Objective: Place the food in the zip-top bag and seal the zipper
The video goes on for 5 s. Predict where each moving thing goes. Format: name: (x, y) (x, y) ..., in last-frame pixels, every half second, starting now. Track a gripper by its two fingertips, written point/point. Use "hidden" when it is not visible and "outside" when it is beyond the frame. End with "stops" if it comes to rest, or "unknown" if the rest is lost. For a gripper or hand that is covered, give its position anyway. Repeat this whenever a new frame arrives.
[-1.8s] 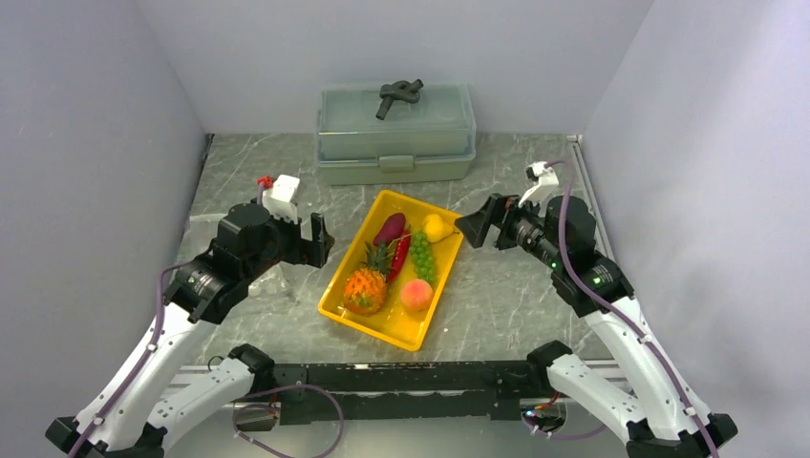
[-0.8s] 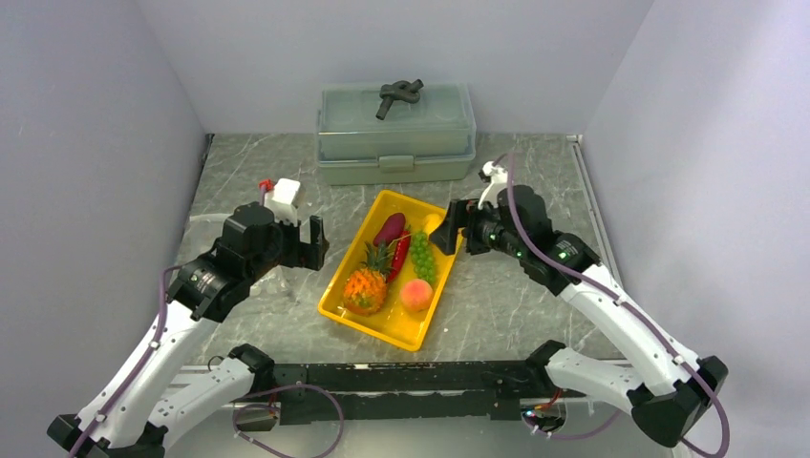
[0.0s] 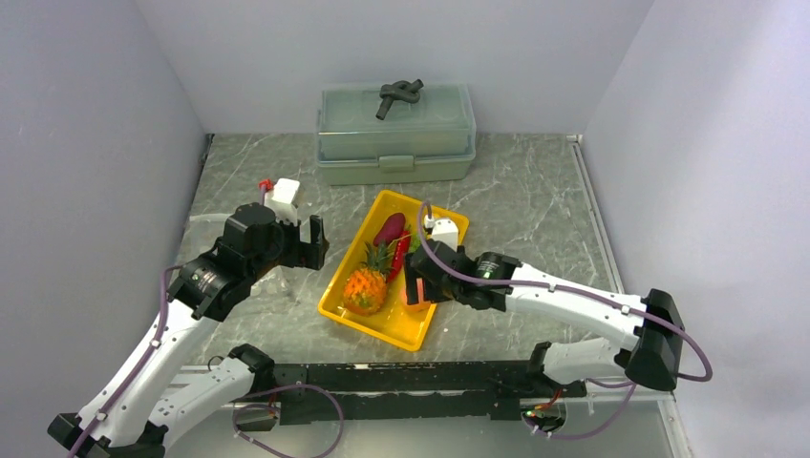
yellow plastic tray: (394, 269) (394, 269) (394, 269) (391, 269) (396, 269) (417, 266) (423, 267) stops
orange toy pineapple: (367, 285) (367, 285) (367, 285) (368, 288) (375, 296) (398, 293) (404, 293) stops
toy peach: (416, 296) (416, 296) hidden hidden (423, 290) (444, 285) (450, 285) stops
yellow toy pear: hidden (437, 228) (437, 228) (428, 225) (412, 221) (425, 216) stops
purple toy sweet potato: (389, 230) (389, 230) (389, 230) (382, 233) (370, 239) (384, 237) (389, 237) (390, 238) hidden hidden (390, 238)
robot's left gripper: (289, 234)/(327, 244) (289, 235)/(327, 244) (288, 236)/(327, 245) (288, 236)/(327, 245) (288, 236)/(327, 245) (288, 236)/(327, 245) (289, 236)/(328, 245) (288, 236)/(327, 245) (284, 235)/(323, 243) (268, 236)/(310, 240) (252, 237)/(296, 236)
robot's right gripper: (408, 291)/(442, 285) (420, 314)/(450, 312) (421, 316)/(447, 315) (426, 313)/(438, 313) (443, 301)/(447, 301) (470, 294)/(474, 294) (469, 297)/(483, 297) (454, 275)/(476, 274) (401, 263)/(424, 259) (372, 268)/(395, 266) (361, 273)/(381, 271)

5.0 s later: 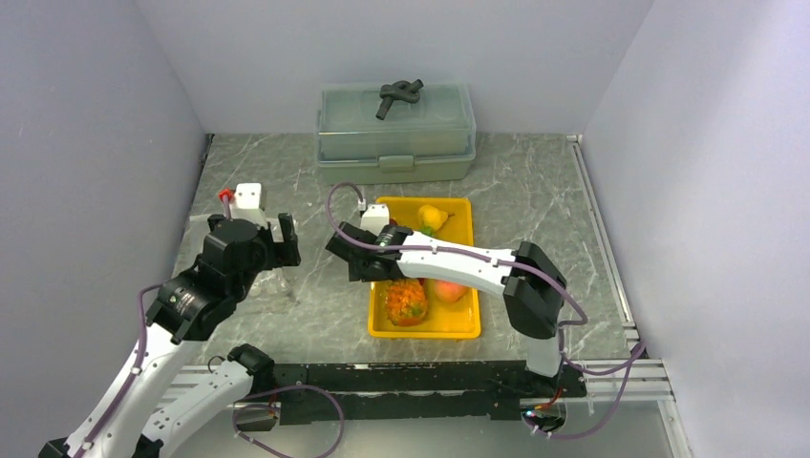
yellow plastic tray: (424, 268) (424, 268) (436, 267) (448, 266) (459, 266) (468, 265) (476, 265) stops
orange toy pineapple: (405, 294) (405, 294) (420, 295) (434, 296) (448, 297) (455, 295) (462, 293) stops
green toy grapes: (433, 245) (433, 245) (443, 245) (452, 244) (462, 243) (471, 243) (481, 243) stops
yellow toy pear: (432, 216) (432, 216) (438, 215) (445, 215) (452, 214) (461, 213) (469, 213) stops
red toy chili pepper: hidden (414, 254) (424, 254) (433, 253) (443, 253) (452, 252) (460, 252) (464, 252) (464, 252) hidden hidden
purple toy sweet potato: (390, 238) (390, 238) (400, 238) (410, 239) (420, 239) (429, 239) (438, 238) (442, 238) hidden (442, 238) (442, 238)
robot's left gripper: (252, 237)/(296, 236) (245, 239)/(289, 236) (246, 238)/(290, 236) (251, 239)/(295, 237) (252, 239)/(295, 238) (254, 239)/(298, 238) (256, 239)/(299, 239) (253, 242)/(296, 239) (256, 264)/(295, 257) (257, 268)/(287, 261) (257, 268)/(283, 262)
robot's right gripper: (361, 273)/(381, 271) (364, 279)/(381, 279) (373, 281)/(378, 281) (389, 282)/(393, 281) (416, 283)/(419, 283) (431, 281)/(435, 280) (420, 279)/(441, 276) (397, 266)/(424, 262) (395, 271)/(422, 268) (408, 282)/(434, 278) (414, 287)/(441, 283)

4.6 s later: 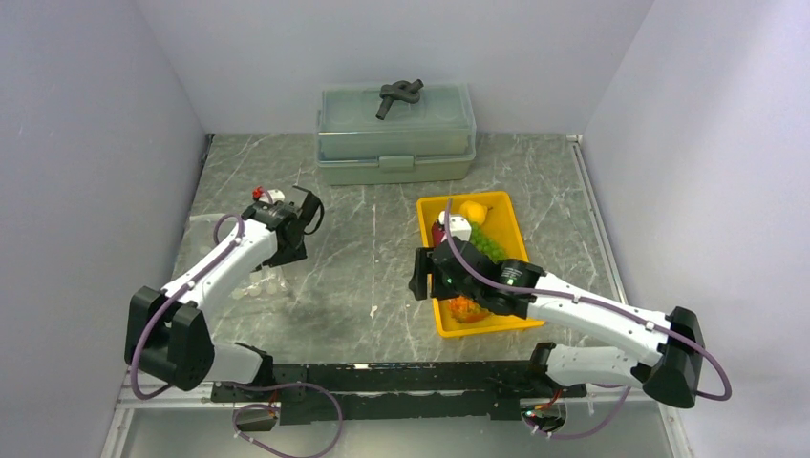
clear zip-top bag: (240, 263) (253, 261) (266, 259) (279, 257) (290, 245) (305, 245) (321, 250) (337, 255) (353, 270) (370, 291) (376, 312)
robot's left gripper: (256, 267)/(285, 260) (261, 269)/(282, 264) (273, 267)/(273, 267) (281, 264)/(281, 264) (292, 264)/(292, 264) (307, 264)/(307, 264) (326, 265)/(326, 265) (338, 268)/(338, 268) (350, 271)/(350, 271) (373, 299)/(373, 299) (371, 325)/(371, 325)
robot's right gripper: (411, 284)/(437, 280) (415, 288)/(441, 284) (415, 288)/(442, 284) (416, 291)/(442, 287) (412, 278)/(441, 273) (402, 250)/(434, 244) (403, 207)/(437, 202) (396, 192)/(428, 192) (411, 214)/(442, 215) (424, 232)/(455, 233) (430, 240)/(460, 242)

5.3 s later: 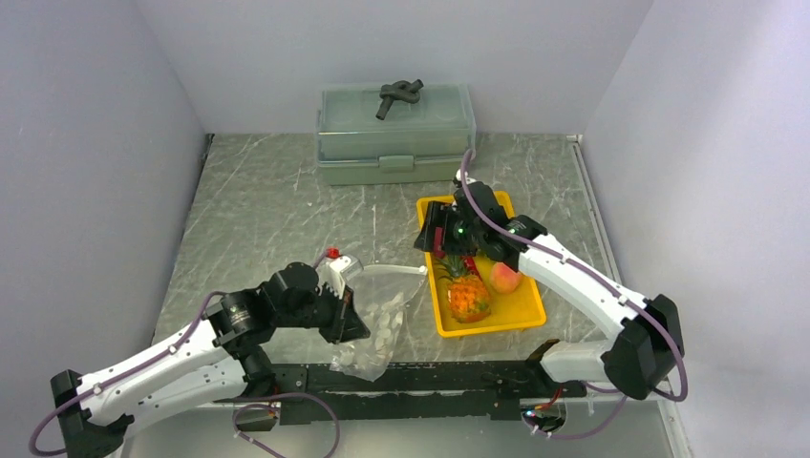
clear zip-top bag: (377, 316) (376, 319) (374, 321) (373, 323) (375, 319) (386, 303) (395, 293) (395, 275) (386, 261) stops
robot's left gripper: (369, 333)/(369, 333) (367, 333)/(367, 333) (366, 334)/(366, 334) (366, 334)/(366, 334) (365, 334)/(365, 334) (353, 323)/(364, 331) (348, 287)/(371, 302) (341, 259)/(372, 270) (334, 252)/(367, 255) (335, 241)/(363, 236) (351, 245)/(375, 240)
robot's right gripper: (416, 244)/(444, 247) (406, 255)/(427, 259) (399, 265)/(414, 269) (395, 278)/(400, 279) (398, 280)/(398, 280) (406, 261)/(406, 261) (408, 252)/(408, 252) (397, 245)/(397, 245) (388, 242)/(388, 242) stops

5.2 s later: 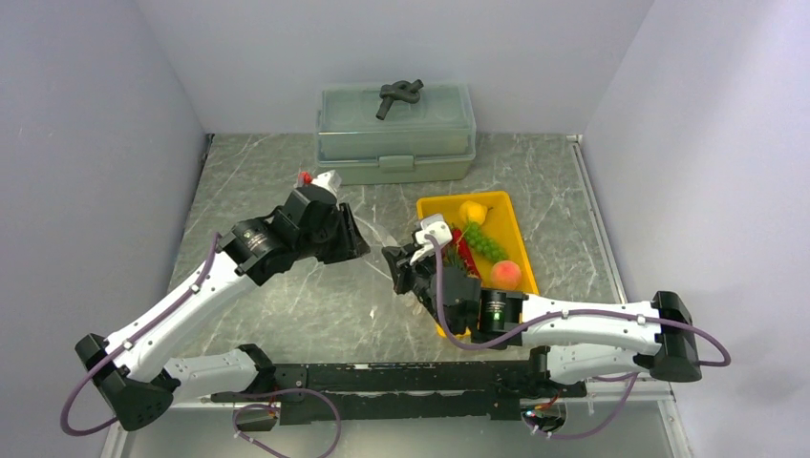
clear zip-top bag: (376, 264) (362, 264) (361, 267) (365, 270) (369, 272) (375, 269) (382, 270) (360, 274) (350, 276) stops
robot's left gripper: (357, 251)/(368, 248) (350, 255)/(350, 255) (343, 254)/(343, 254) (345, 258)/(345, 258) (341, 246)/(341, 246) (339, 237)/(339, 237) (345, 237)/(345, 237) (340, 247)/(340, 247) stops
robot's right gripper: (384, 248)/(384, 248) (389, 257)/(390, 257) (397, 266)/(397, 266) (399, 267)/(399, 267) (394, 262)/(395, 262) (410, 260)/(410, 260) (430, 254)/(430, 254) (433, 257)/(441, 258) (404, 257)/(435, 256) (373, 260)/(408, 257) (366, 254)/(396, 254)

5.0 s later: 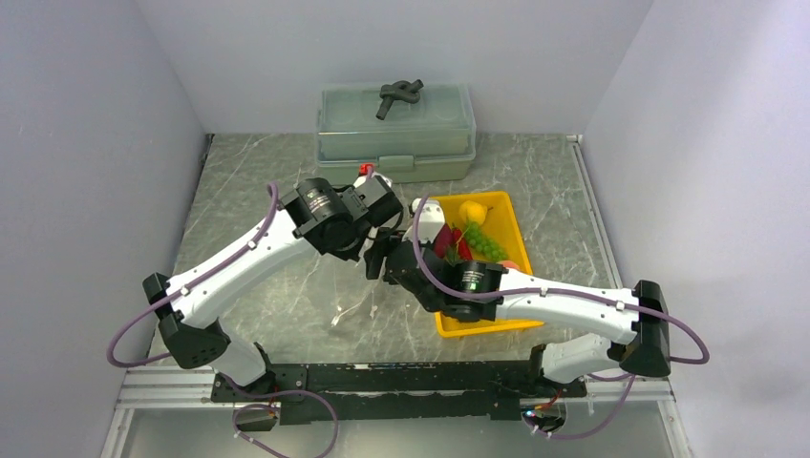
clear zip-top bag: (352, 276) (358, 275) (376, 270) (383, 268) (388, 267) (375, 261) (356, 259) (347, 262) (341, 265) (340, 267) (335, 273)
robot's left gripper: (341, 248)/(341, 248) (337, 248)/(337, 248) (334, 248)/(334, 248) (342, 245)/(342, 245) (338, 237)/(338, 237) (332, 225)/(332, 225) (324, 227)/(324, 227) (324, 234)/(324, 234) (332, 233)/(332, 233) (334, 235)/(334, 235) (333, 245)/(333, 245)
robot's right gripper: (366, 254)/(396, 253) (387, 264)/(395, 264) (417, 266)/(417, 266) (429, 263)/(429, 263) (429, 258)/(435, 259) (408, 244)/(419, 246) (384, 243)/(398, 245) (390, 238)/(412, 243) (426, 240)/(458, 244) (445, 242)/(482, 242) (445, 247)/(477, 243)

